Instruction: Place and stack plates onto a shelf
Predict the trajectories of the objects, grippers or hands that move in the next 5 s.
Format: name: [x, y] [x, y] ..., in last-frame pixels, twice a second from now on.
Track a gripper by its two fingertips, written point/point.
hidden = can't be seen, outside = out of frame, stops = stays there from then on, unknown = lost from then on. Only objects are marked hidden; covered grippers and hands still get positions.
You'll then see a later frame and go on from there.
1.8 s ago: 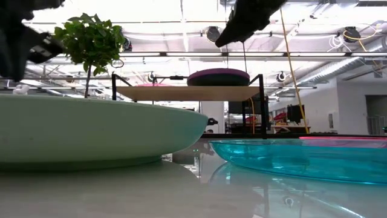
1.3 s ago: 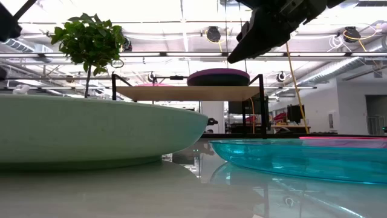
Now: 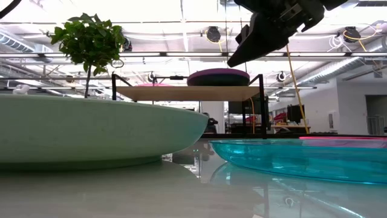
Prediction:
translucent teal plate: hidden hidden hidden hidden hidden [3, 72] [86, 74] [140, 32] [151, 41] [166, 52] [160, 59]
robot's left gripper: outside outside outside outside outside outside [78, 68]/[78, 68] [120, 34]/[120, 34] [131, 36]/[131, 36] [146, 46]/[146, 46] [140, 52]/[140, 52]
robot's right gripper: [233, 63]/[233, 63] [233, 64]/[233, 64] [235, 64]/[235, 64] [235, 65]/[235, 65] [235, 65]/[235, 65] [236, 67]/[236, 67] [238, 71]/[238, 71] [240, 72]/[240, 72] [241, 67]/[241, 67] [241, 67]/[241, 67] [244, 65]/[244, 65]

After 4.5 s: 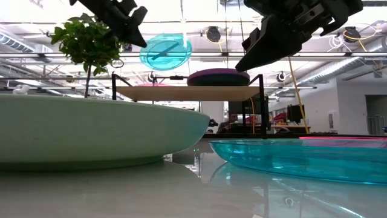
translucent teal plate: [166, 52] [160, 59] [160, 65] [160, 70] [158, 75] [155, 86] stops
robot's left gripper: [146, 46]/[146, 46] [140, 52]/[140, 52] [141, 61]/[141, 61] [141, 64]/[141, 64] [140, 64]/[142, 64] [145, 62]/[147, 62] [145, 40]/[146, 39] [136, 22]/[134, 18] [119, 22]/[115, 17] [115, 20]/[111, 16] [117, 22]/[114, 18]
robot's right gripper: [241, 67]/[241, 67] [244, 65]/[244, 65] [244, 65]/[244, 65] [244, 65]/[244, 65] [244, 65]/[244, 65] [244, 65]/[244, 65] [245, 65]/[245, 65] [258, 74]/[258, 74] [323, 64]/[323, 64] outside outside

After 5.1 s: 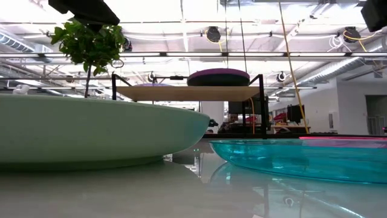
black plate: hidden hidden hidden hidden hidden hidden [266, 6] [249, 4] [233, 12] [230, 18] [227, 22]
robot's left gripper: [118, 22]/[115, 19] [115, 29]/[111, 25] stops
robot's right gripper: outside outside outside outside outside outside [290, 36]/[290, 36] [262, 16]/[262, 16] [257, 22]/[257, 22] [258, 23]/[258, 23] [252, 28]/[252, 28]

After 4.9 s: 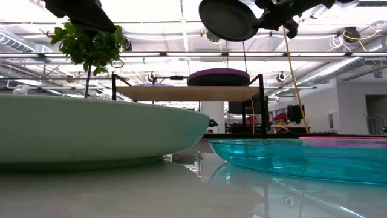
black plate: [229, 19] [223, 37] [218, 55] [216, 67] [218, 68] [218, 68] [218, 68] [217, 69] stops
robot's left gripper: [115, 30]/[112, 27] [115, 30]/[112, 27] [115, 30]/[112, 27] [111, 31]/[108, 27] [107, 38]/[104, 34] [105, 62]/[102, 59] [103, 63]/[101, 60] stops
robot's right gripper: [254, 24]/[254, 24] [243, 50]/[243, 50] [242, 63]/[242, 63] [241, 64]/[242, 65] [236, 50]/[238, 52] [234, 46]/[235, 46] [230, 65]/[230, 65] [233, 68]/[233, 68] [234, 69]/[234, 69] [238, 50]/[238, 50] [265, 49]/[265, 49]

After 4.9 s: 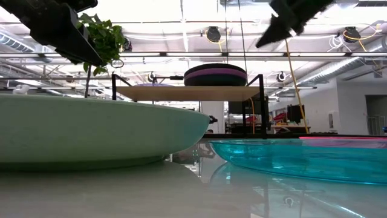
translucent pink plate: [354, 147] [354, 147] [354, 147] [354, 147] [356, 147] [361, 146] [361, 143] [351, 127] [318, 96] [269, 54] [248, 32]
robot's left gripper: [101, 63]/[98, 60] [103, 62]/[100, 59] [106, 61]/[103, 58] [106, 60]/[104, 58] [106, 60]/[104, 58] [106, 60]/[104, 57] [106, 60]/[104, 57] [107, 60]/[105, 57] [124, 28]/[120, 26] [143, 22]/[132, 17] [166, 11]/[152, 18]
robot's right gripper: [259, 43]/[259, 43] [293, 59]/[293, 59] [381, 87]/[378, 88] outside outside outside outside outside [337, 59]/[337, 59] [286, 18]/[286, 18] [287, 5]/[287, 5]

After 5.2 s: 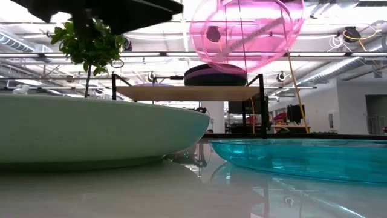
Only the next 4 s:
translucent pink plate: [247, 29] [242, 31] [241, 27] [239, 28] [236, 31] [225, 59] [221, 117] [220, 146] [221, 147]
robot's left gripper: [182, 8]/[171, 15] [195, 18]/[182, 25] [192, 23]/[185, 26] [192, 21]/[184, 25] [194, 29]/[190, 31] [192, 32]/[188, 33] [190, 37]/[190, 37] [173, 99]/[166, 105] [175, 136]/[168, 143]
robot's right gripper: outside outside outside outside [277, 3]/[277, 3] [253, 10]/[251, 11] [254, 5]/[246, 8] [262, 10]/[254, 15] [254, 17]/[248, 21]

